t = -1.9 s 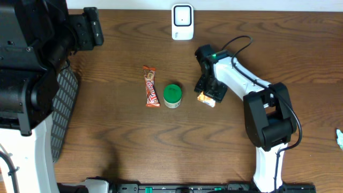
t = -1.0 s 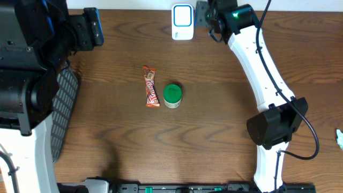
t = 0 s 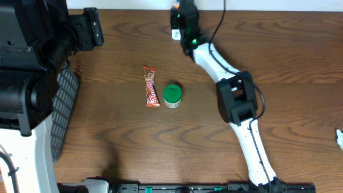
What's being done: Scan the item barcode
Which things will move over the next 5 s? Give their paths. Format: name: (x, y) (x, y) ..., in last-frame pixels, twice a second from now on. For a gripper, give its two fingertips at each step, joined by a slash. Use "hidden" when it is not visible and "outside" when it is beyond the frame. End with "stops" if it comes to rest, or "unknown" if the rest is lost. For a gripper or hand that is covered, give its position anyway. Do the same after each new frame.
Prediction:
small orange box: (179, 6) hidden hidden (316, 84) (333, 109) (335, 113) stops
robot's right gripper: (174, 7)/(186, 6) (175, 20)/(187, 18) (269, 38)/(286, 42) (326, 88)/(338, 97) (341, 76)/outside (251, 43)/(272, 60) (167, 49)/(189, 52) (163, 53)/(190, 53) (160, 87)/(181, 78) (163, 100)/(181, 87) (169, 105)/(186, 91)

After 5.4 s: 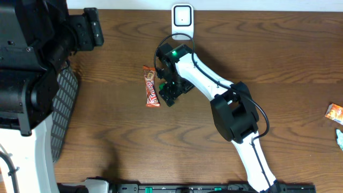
green-lidded jar: (169, 90) (169, 89) (168, 89) (169, 90) (172, 92) (175, 94) (176, 76) (172, 25) (174, 5) (178, 7) (182, 15)
robot's right gripper: (169, 105)/(186, 91) (170, 101)/(185, 90) (163, 102)/(179, 93) (168, 104)/(185, 96) (170, 111)/(188, 106) (167, 111)/(186, 107) (169, 89)/(188, 82) (166, 36)/(186, 28) (167, 8)/(188, 2) (172, 16)/(191, 11) (175, 27)/(193, 21)

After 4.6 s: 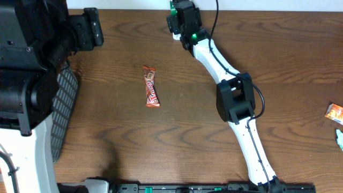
small orange box: (335, 113) (335, 113) (335, 113) hidden (335, 114) (331, 118) stops
green-lidded jar: (179, 8) (183, 18) hidden (306, 59) (338, 92) (342, 100) stops
robot's right gripper: (172, 16)/(191, 11) (179, 33)/(198, 26) (224, 55)/(247, 50) (302, 61)/(325, 69) (336, 92)/outside outside (207, 43)/(230, 48) (153, 97)/(172, 89) (151, 107)/(169, 90) (150, 109)/(165, 91) (153, 101)/(157, 94)

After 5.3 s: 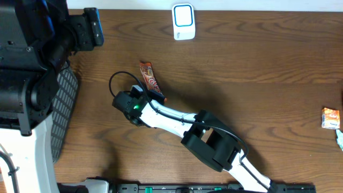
red candy bar: (152, 83) (151, 80) (162, 83) (170, 84) (167, 101) (174, 104) (181, 106) (184, 107) stops
robot's right gripper: (161, 99)/(161, 99) (153, 100)/(153, 100) (164, 94)/(164, 94) (172, 94)/(172, 94) (176, 110)/(176, 110) (192, 116)/(195, 117) (198, 113)/(209, 116) (194, 98)/(194, 98) (179, 111)/(179, 111) (178, 115)/(178, 115) (184, 100)/(185, 100)

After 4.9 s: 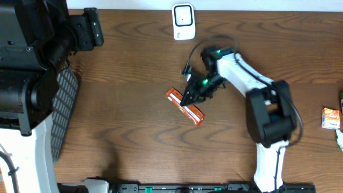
red candy bar: (185, 107) (185, 107) (185, 107) (182, 108) (178, 108) (178, 108) (179, 108) (180, 108) (181, 108) (189, 102) (199, 94)
robot's right gripper: (182, 103)/(183, 103) (197, 112)/(197, 112) (204, 113)/(205, 113) (193, 123)/(193, 123) (179, 127)/(187, 127) (172, 108)/(193, 108) (173, 104)/(192, 106) (178, 105)/(190, 106) (182, 104)/(182, 104) (198, 88)/(198, 88) (200, 75)/(200, 75)

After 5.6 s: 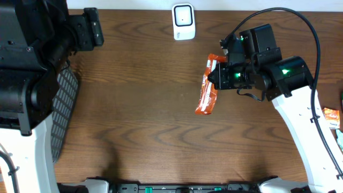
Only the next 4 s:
red candy bar: (210, 84) hidden (209, 3) (199, 4) (187, 4) (181, 9) (180, 4) (181, 2) (177, 9)
robot's right gripper: (210, 77)/(210, 77) (219, 29)/(219, 29) outside (197, 3)/(197, 3) outside (178, 7)/(178, 7) (174, 2)/(174, 2) outside (174, 9)/(174, 9)

